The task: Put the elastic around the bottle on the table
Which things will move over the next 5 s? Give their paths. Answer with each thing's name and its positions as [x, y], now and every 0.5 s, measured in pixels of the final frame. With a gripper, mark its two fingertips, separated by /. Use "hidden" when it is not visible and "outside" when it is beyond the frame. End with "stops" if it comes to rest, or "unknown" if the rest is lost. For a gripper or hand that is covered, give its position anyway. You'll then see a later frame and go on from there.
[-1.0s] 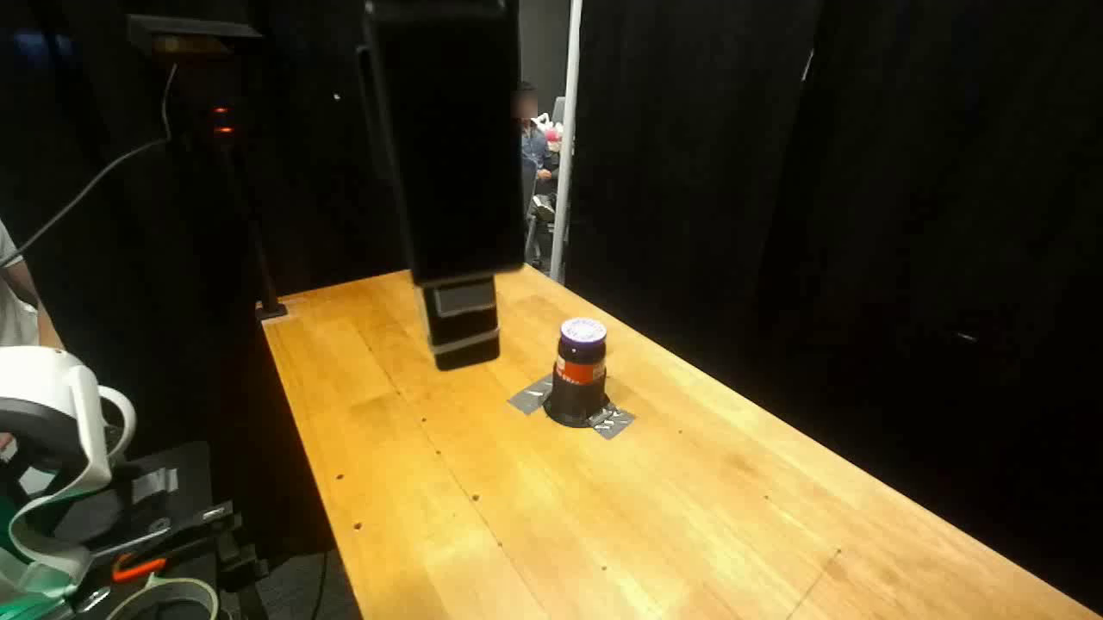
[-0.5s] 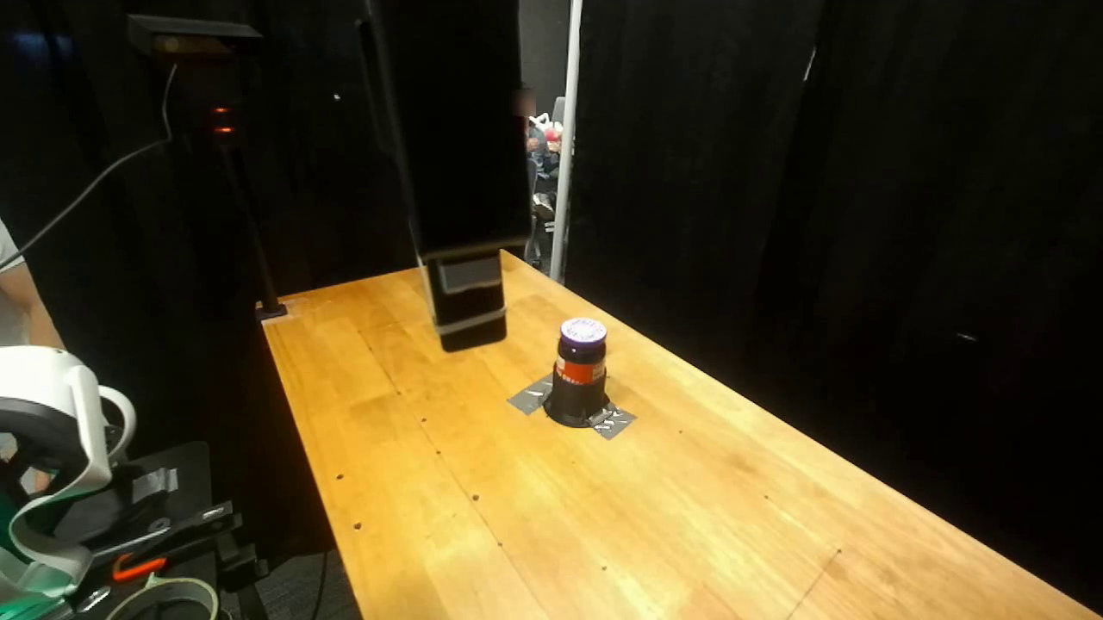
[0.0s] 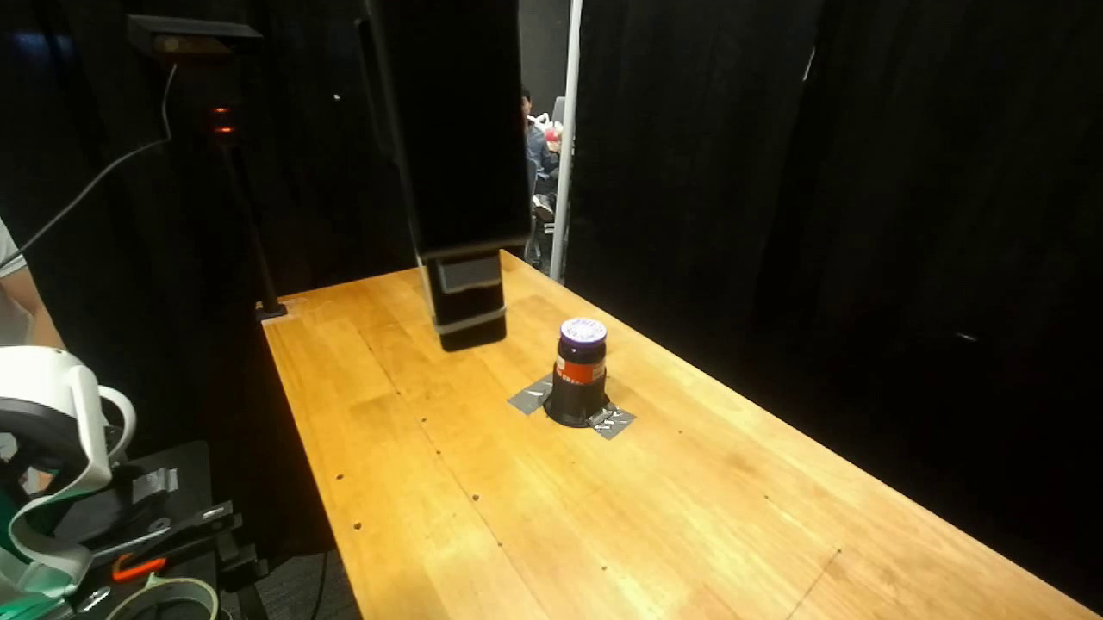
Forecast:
elastic band: [467, 320] [467, 320] [467, 320] [492, 299] [516, 279] [544, 267] [587, 294] [602, 319] [599, 338] [590, 346] [580, 352]
gripper: [472, 348]/[438, 251] [472, 348]/[438, 251] [472, 347]/[438, 251] [465, 262]/[423, 221] [507, 249]/[466, 225] [570, 281]/[528, 259] [611, 312]/[571, 288] [622, 337]/[583, 311] [616, 357]/[580, 328] [600, 363]/[566, 332] [586, 369]/[552, 334]

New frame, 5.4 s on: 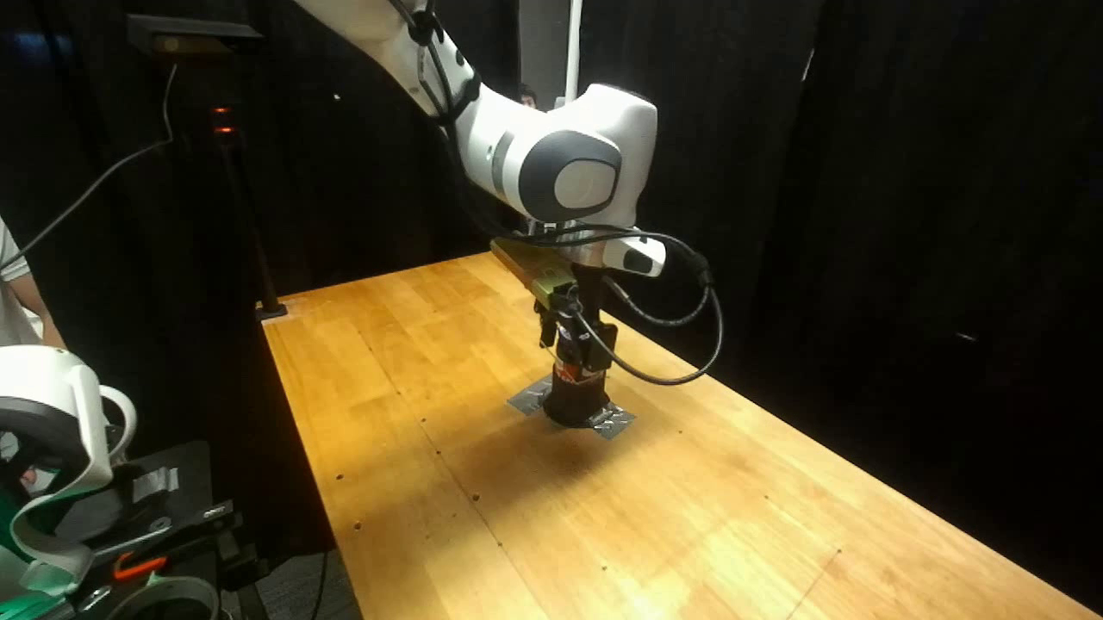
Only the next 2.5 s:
gripper: [579, 385]/[546, 348] [565, 385]/[550, 367] [560, 372]/[560, 371] [540, 346]/[540, 346] [543, 363]/[543, 362] [537, 363]/[536, 362]

